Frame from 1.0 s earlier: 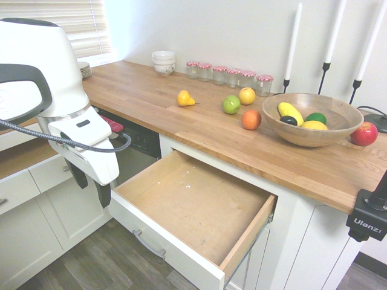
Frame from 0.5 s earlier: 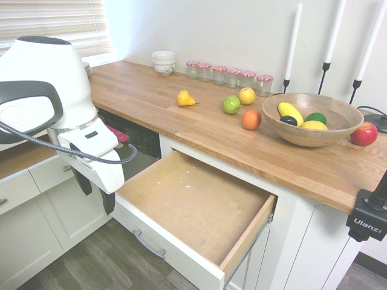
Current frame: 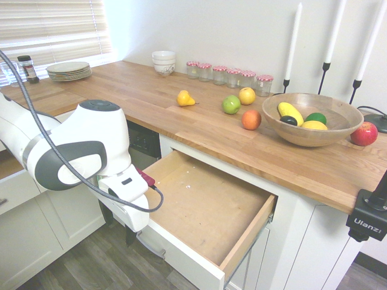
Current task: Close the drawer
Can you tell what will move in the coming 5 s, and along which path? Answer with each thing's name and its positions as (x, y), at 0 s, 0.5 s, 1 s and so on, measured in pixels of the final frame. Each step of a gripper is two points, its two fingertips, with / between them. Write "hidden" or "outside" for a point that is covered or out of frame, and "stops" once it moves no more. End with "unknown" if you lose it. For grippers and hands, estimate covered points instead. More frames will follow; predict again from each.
white-fronted wooden drawer: (192, 211) (192, 211) (193, 210) (194, 208) (195, 207) (196, 207) (197, 205) (201, 201) (211, 192) (220, 184) (226, 179)
gripper: (131, 241)/(114, 223) (146, 263)/(129, 244) (157, 265)/(139, 249) (159, 262)/(140, 247) (156, 257)/(142, 246) (154, 255)/(147, 249) (152, 250)/(152, 250) (158, 240)/(158, 240) (174, 225)/(174, 225) (186, 214)/(186, 214) (195, 207)/(195, 207)

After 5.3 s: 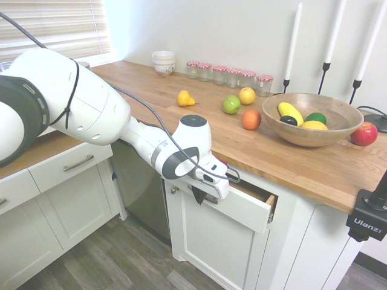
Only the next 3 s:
gripper: (200, 202)/(200, 202) (207, 198)/(207, 198) (208, 199)/(208, 199) (199, 223)/(199, 223) (175, 227)/(175, 227) (139, 242)/(139, 242) (139, 244)/(138, 243)

